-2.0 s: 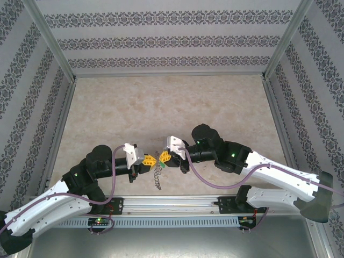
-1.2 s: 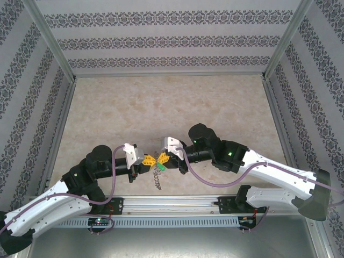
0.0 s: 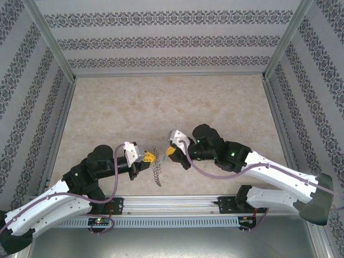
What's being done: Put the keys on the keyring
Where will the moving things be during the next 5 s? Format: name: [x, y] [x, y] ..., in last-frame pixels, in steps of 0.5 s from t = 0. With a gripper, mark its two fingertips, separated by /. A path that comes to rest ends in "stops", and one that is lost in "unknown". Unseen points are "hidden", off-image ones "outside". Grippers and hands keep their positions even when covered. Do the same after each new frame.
metal keyring holder with many rings: [156, 168] [150, 161] [150, 160] [148, 162] [144, 161] stops
key with green tag: [165, 157] [183, 164] [183, 167] [183, 166] [183, 166] [184, 167] [186, 169] [187, 169] [187, 169] [187, 167] [185, 162]
robot's left gripper: [155, 158]/[155, 158] [148, 153]/[149, 154] [148, 153]/[148, 153] [145, 153]/[145, 153] [141, 153]/[141, 153] stops
robot's right gripper: [167, 153]/[167, 153] [184, 158]/[184, 158] [181, 162]/[185, 159] [177, 154]/[182, 150] [182, 159]/[185, 156] [181, 161]/[185, 158] [186, 163]/[189, 160] [185, 164]/[188, 161] [187, 165]/[190, 163] [188, 164]/[188, 164] [181, 155]/[181, 155]

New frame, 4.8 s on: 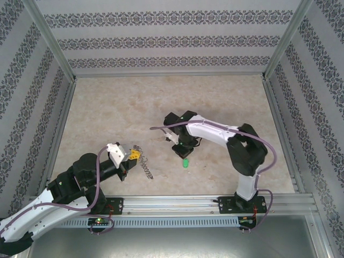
robot's right gripper: [184, 157]/[184, 157] [178, 160]/[178, 160] [176, 158]/[180, 155] [175, 151]/[180, 147] [175, 157]/[180, 152] [176, 159]/[180, 155] [177, 160]/[179, 157] [177, 159]/[179, 158] stops

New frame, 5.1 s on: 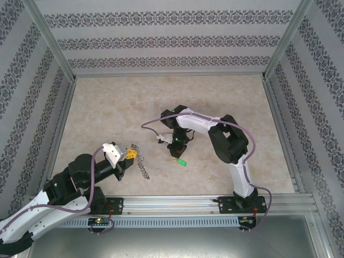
metal keyring holder with many rings: [140, 161] [141, 161] [150, 168] [152, 168] [152, 169] stops
key with green tag: [180, 161] [167, 154] [152, 156] [157, 156] [157, 161] stops
robot's left gripper: [137, 153]/[137, 153] [139, 153]/[139, 153] [147, 158]/[147, 158] [151, 161]/[151, 162] stops
robot's right gripper: [178, 158]/[178, 158] [166, 150]/[166, 150] [154, 152]/[154, 152] [158, 152]/[158, 152] [157, 158]/[157, 158] stops

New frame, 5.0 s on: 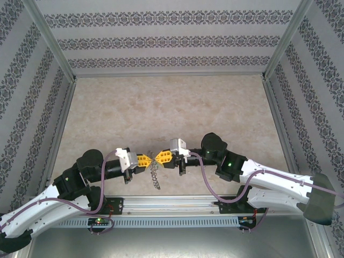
key with green tag: [157, 163] [157, 162] [157, 162] [157, 163] [160, 165] [165, 168] [165, 169] [162, 169] stops
robot's left gripper: [152, 161]/[152, 162] [152, 162]/[152, 162] [152, 162]/[152, 162] [152, 162]/[152, 162] [152, 162]/[152, 163] [156, 167]/[157, 168] stops
robot's right gripper: [156, 160]/[156, 160] [157, 159]/[157, 159] [156, 159]/[156, 159] [156, 160]/[156, 160] [156, 161]/[156, 161] [164, 163]/[164, 163] [164, 168]/[164, 168] [162, 164]/[162, 164] stops

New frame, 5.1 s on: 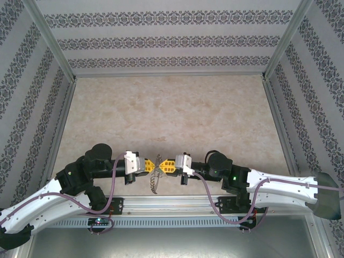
robot's right gripper: [160, 167]/[160, 167] [159, 167]/[159, 167] [158, 167]/[158, 167] [158, 167]/[158, 167] [157, 168]/[157, 168] [156, 169]/[156, 169] [157, 172]/[157, 172] [158, 174]/[158, 174] [164, 173]/[164, 166] [167, 167]/[167, 160] [161, 168]/[161, 163]

